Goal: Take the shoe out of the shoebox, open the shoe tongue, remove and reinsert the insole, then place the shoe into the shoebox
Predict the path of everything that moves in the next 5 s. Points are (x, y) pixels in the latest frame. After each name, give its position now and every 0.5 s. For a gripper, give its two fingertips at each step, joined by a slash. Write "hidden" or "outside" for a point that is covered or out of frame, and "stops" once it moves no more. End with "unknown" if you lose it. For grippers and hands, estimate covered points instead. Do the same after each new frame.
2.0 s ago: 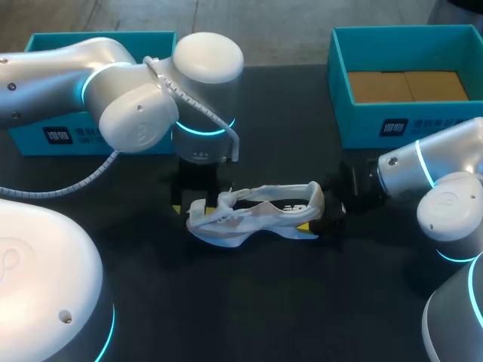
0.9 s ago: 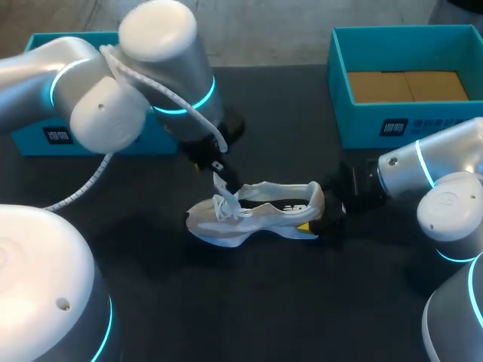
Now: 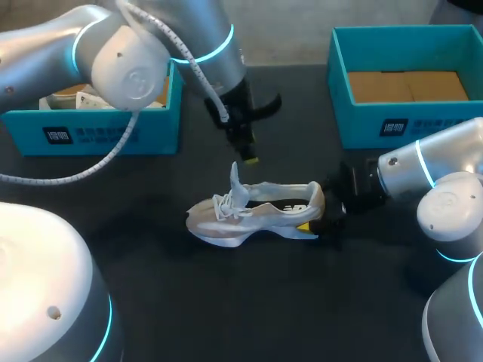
robot's left gripper: (250, 144)/(252, 161) (276, 164)/(276, 164) (275, 188)/(275, 189) (276, 196)/(276, 196) (278, 196)/(278, 196) (281, 206)/(281, 206) (282, 212)/(282, 213) (286, 222)/(286, 222) (288, 216)/(286, 226) (287, 217)/(286, 226) (285, 222)/(285, 223)

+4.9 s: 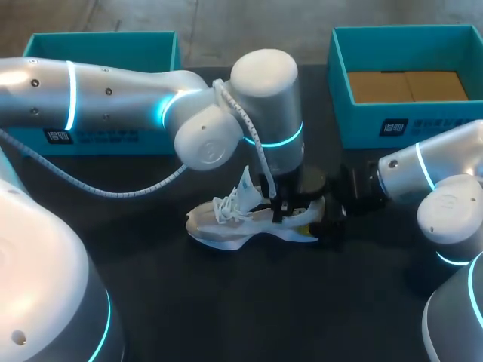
blue and black insole: (258, 213) (258, 213) (258, 211) (259, 209) (260, 207) (262, 205) stops
robot's left gripper: (285, 222)/(285, 223) (284, 220)/(284, 222) (280, 216)/(280, 217) (277, 208)/(276, 209) (271, 203)/(271, 204) (276, 197)/(276, 198) (280, 192)/(280, 193) (285, 184)/(277, 200) (282, 188)/(273, 202) (290, 197)/(283, 213) (293, 203)/(290, 214)

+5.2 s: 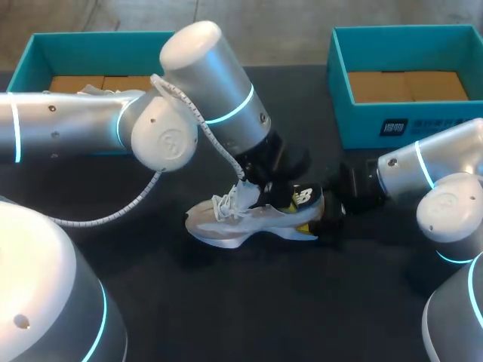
robot's left gripper: (293, 208)/(292, 211) (287, 206)/(287, 207) (271, 199)/(270, 199) (263, 199)/(262, 200) (271, 204)/(271, 204) (269, 209)/(269, 210) (272, 208)/(272, 208) (273, 207)/(273, 208) (283, 212)/(283, 212) (290, 208)/(293, 220) (291, 201)/(294, 212)

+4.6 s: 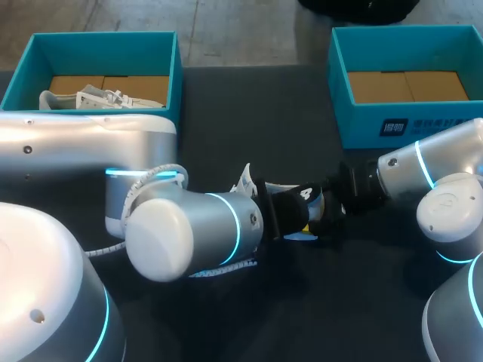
blue and black insole: (266, 206) (266, 206) (266, 206) (266, 204) (270, 204) (272, 204) (272, 204) (272, 204) (272, 203) (272, 203) (274, 200)
robot's left gripper: (290, 207)/(293, 218) (291, 201)/(294, 211) (291, 202)/(294, 210) (292, 202)/(294, 208) (299, 205)/(299, 206) (297, 198)/(300, 210) (290, 188)/(298, 211) (289, 189)/(296, 207) (289, 188)/(296, 206) (290, 191)/(296, 203) (300, 196)/(301, 197)

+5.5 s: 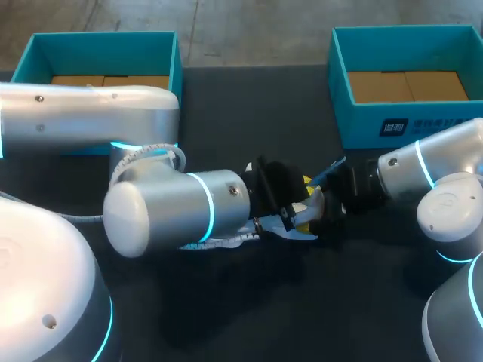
blue and black insole: (282, 195) (288, 188) (289, 186) (291, 179) (294, 168) (296, 158) (296, 154) (297, 146) (304, 124) (310, 113) (305, 110)
robot's left gripper: (312, 185)/(312, 186) (314, 170)/(315, 172) (314, 169)/(314, 171) (315, 163)/(315, 165) (315, 149)/(316, 150) (313, 135)/(313, 137) (312, 131)/(313, 132) (310, 124)/(311, 125) (322, 99)/(322, 100) (323, 83)/(324, 84) (311, 74)/(311, 74)

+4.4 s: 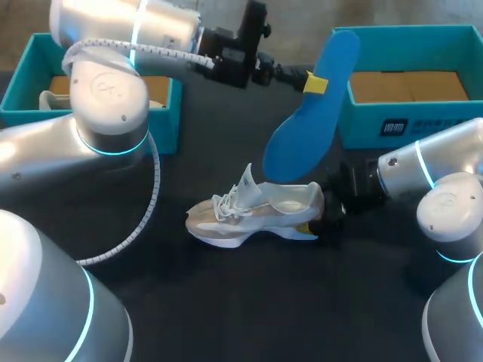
blue and black insole: (311, 114) (306, 110) (302, 107) (303, 97) (315, 78) (325, 72) (314, 93) (303, 109) (295, 120) (290, 125) (289, 126)
robot's left gripper: (325, 86)/(325, 86) (315, 73)/(315, 73) (307, 76)/(307, 76) (307, 73)/(307, 73) (318, 38)/(319, 38) (321, 30)/(321, 29) (314, 50)/(314, 49) (302, 65)/(301, 64) (295, 73)/(295, 73) (289, 81)/(289, 81) (288, 83)/(288, 83)

